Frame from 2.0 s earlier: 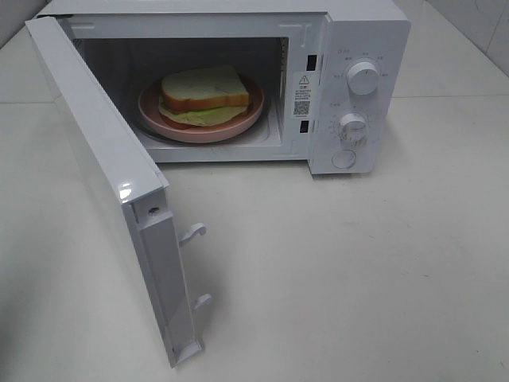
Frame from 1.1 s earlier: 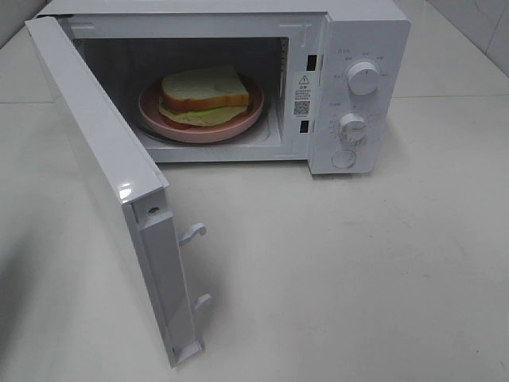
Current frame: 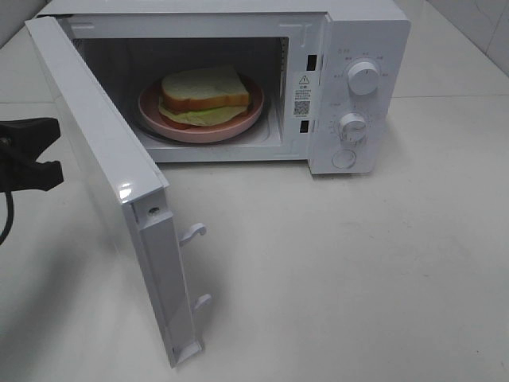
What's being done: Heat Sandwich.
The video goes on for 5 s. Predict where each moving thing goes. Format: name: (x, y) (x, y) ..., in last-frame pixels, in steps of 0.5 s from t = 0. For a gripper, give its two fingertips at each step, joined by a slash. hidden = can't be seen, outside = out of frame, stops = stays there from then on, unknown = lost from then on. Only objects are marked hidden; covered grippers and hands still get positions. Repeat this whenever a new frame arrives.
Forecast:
white microwave door: (114, 177) (163, 155) (178, 131) (189, 109) (189, 101) stops
left gripper: (56, 122)/(59, 132) (104, 112)/(108, 123) (170, 96)/(174, 104) (236, 76)/(241, 84) (278, 77)/(285, 82) (294, 75)/(302, 79) (293, 76)/(301, 80) (290, 76)/(298, 80) (274, 77)/(283, 82) (251, 98)/(267, 107) (184, 129)/(202, 140)

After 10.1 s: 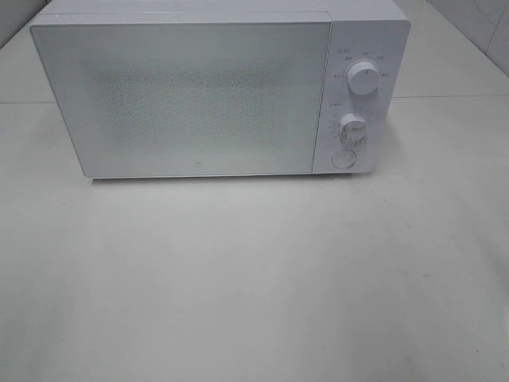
right gripper: outside (482, 75)/(493, 57) (446, 76)/(476, 65) (416, 105)/(456, 102) (386, 127)/(421, 131) (369, 139)/(401, 146) (355, 136)/(390, 143) (336, 129)/(380, 133) (328, 125)/(377, 128) (333, 124)/(375, 127) (337, 124)/(369, 127)

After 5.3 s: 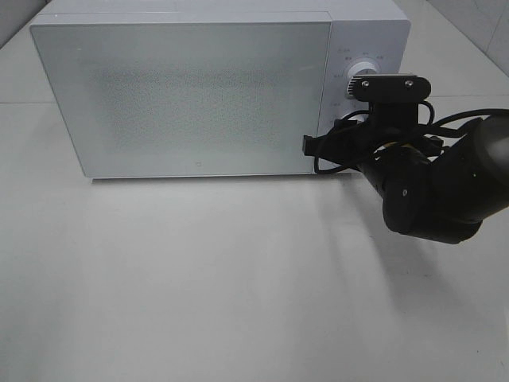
right gripper: (340, 125)/(366, 127) (341, 121)/(365, 132) (345, 116)/(360, 137) (352, 114)/(354, 139) (356, 114)/(351, 139) (356, 114)/(350, 139) (357, 103)/(347, 149) (355, 99)/(347, 153) (350, 101)/(348, 154) (340, 110)/(350, 155) (330, 119)/(353, 156)

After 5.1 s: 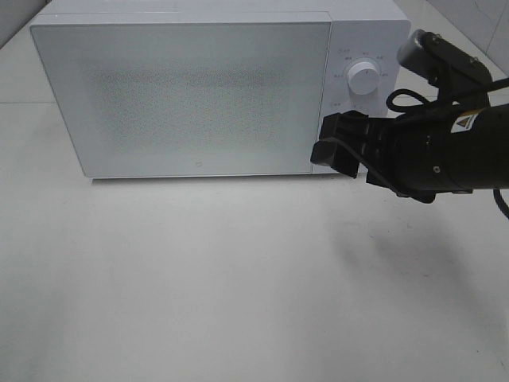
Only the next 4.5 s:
right gripper: (328, 121)/(353, 156) (347, 174)/(366, 144) (415, 186)/(448, 142) outside outside outside outside outside outside outside

